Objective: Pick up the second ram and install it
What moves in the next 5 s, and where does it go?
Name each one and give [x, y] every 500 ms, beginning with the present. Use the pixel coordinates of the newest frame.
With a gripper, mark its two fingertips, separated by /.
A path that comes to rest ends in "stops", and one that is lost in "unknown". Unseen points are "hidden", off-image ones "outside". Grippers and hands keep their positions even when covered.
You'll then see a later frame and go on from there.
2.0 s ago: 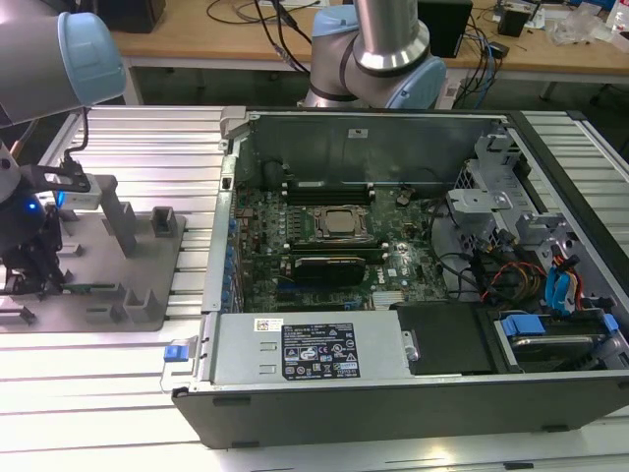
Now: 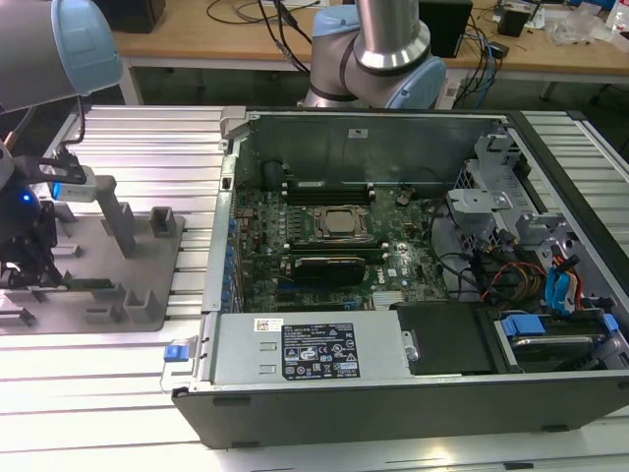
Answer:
green RAM stick with white label: [57, 285] [52, 277] [46, 269] [41, 261] [34, 252] [25, 240] [16, 230] [10, 222] [4, 214] [0, 204] [0, 194]
gripper: [31, 300]/[31, 300] [27, 295]/[27, 295] [18, 284]/[18, 284] [12, 277]/[12, 277] [4, 267]/[4, 267] outside outside outside outside outside outside

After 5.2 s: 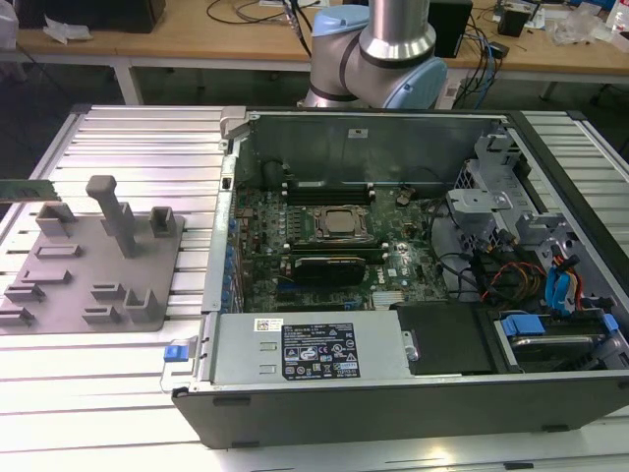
green RAM stick with white label: [0, 191] [0, 183] [0, 171] [0, 164] [0, 161] [0, 161] [7, 161] [19, 161] [38, 161] [67, 162] [82, 162]
gripper: outside outside outside outside outside outside outside outside [4, 172]/[4, 172] [35, 172]/[35, 172] [57, 173]/[57, 173]

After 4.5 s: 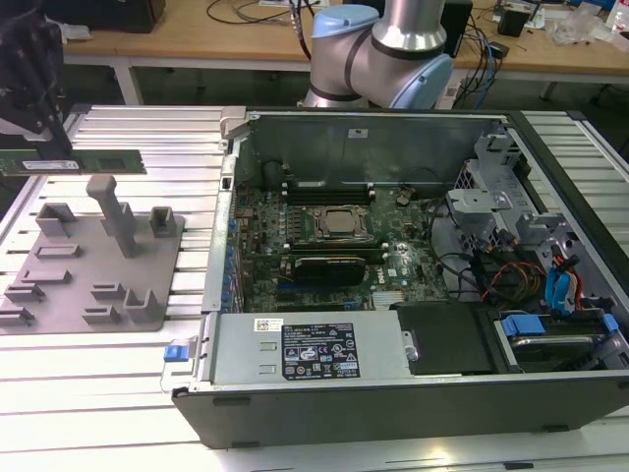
green RAM stick with white label: [67, 162] [82, 162] [103, 162] [121, 162] [144, 162] [169, 161] [194, 162] [220, 162] [248, 162] [277, 162] [302, 162]
gripper: [35, 172]/[35, 172] [57, 173]/[57, 173] [78, 173]/[78, 173] [97, 173]/[97, 173] [121, 173]/[121, 173] [146, 173]/[146, 173] [168, 173]/[168, 173] [196, 174]/[196, 174] [231, 174]/[231, 174] [261, 174]/[261, 174] [291, 174]/[291, 174]

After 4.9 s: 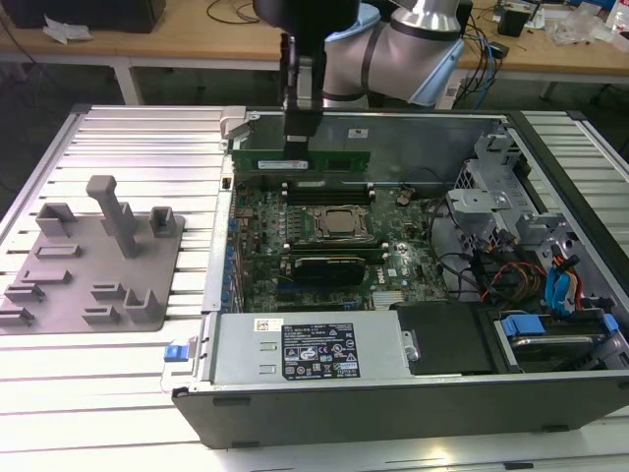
green RAM stick with white label: [301, 161] [308, 167] [315, 173] [322, 179] [328, 184] [336, 190] [344, 194] [351, 199] stops
gripper: [286, 174]/[286, 174] [308, 175]/[308, 175] [312, 176]/[312, 176] [314, 184]/[314, 184] [317, 195]/[317, 195] [321, 202]/[321, 202] [328, 207]/[328, 207] [340, 212]/[340, 212] [345, 213]/[345, 213] [344, 208]/[344, 208] [340, 207]/[340, 207]

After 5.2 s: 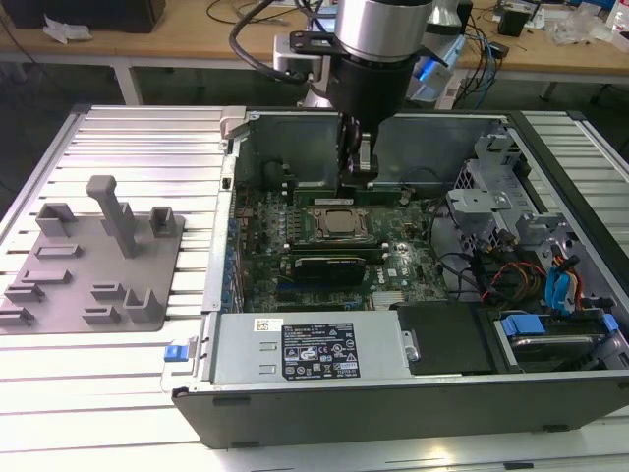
green RAM stick with white label: [347, 200] [347, 201] [346, 202] [346, 203] [345, 204] [345, 206] [345, 209] [345, 213] [344, 215] [343, 218] [343, 221]
gripper: [336, 210]/[336, 210] [334, 213]/[334, 213] [334, 214]/[334, 214] [333, 214]/[333, 214] [333, 215]/[333, 215] [333, 217]/[333, 217] [332, 220]/[332, 220] [332, 224]/[332, 224] [331, 227]/[331, 227] stops

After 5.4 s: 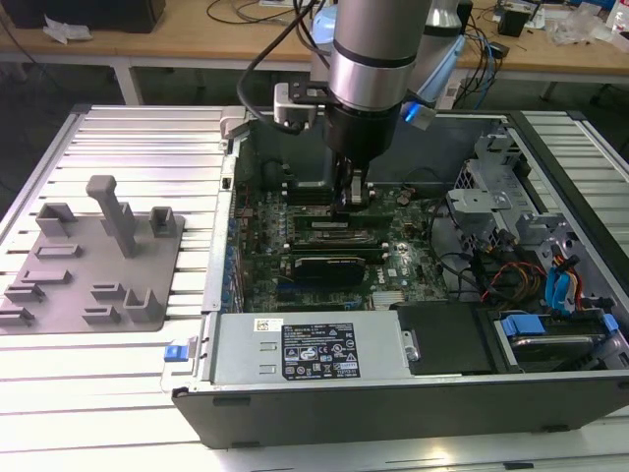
green RAM stick with white label: [343, 223] [342, 224] [342, 226] [342, 228] [341, 231] [340, 233] [340, 234] [340, 235] stops
gripper: [330, 234]/[330, 234] [330, 237]/[330, 237] [329, 238]/[329, 238] [329, 238]/[329, 238] [328, 242]/[328, 242] [328, 243]/[328, 243] [327, 245]/[327, 245] [327, 247]/[327, 247] [327, 249]/[327, 249] stops

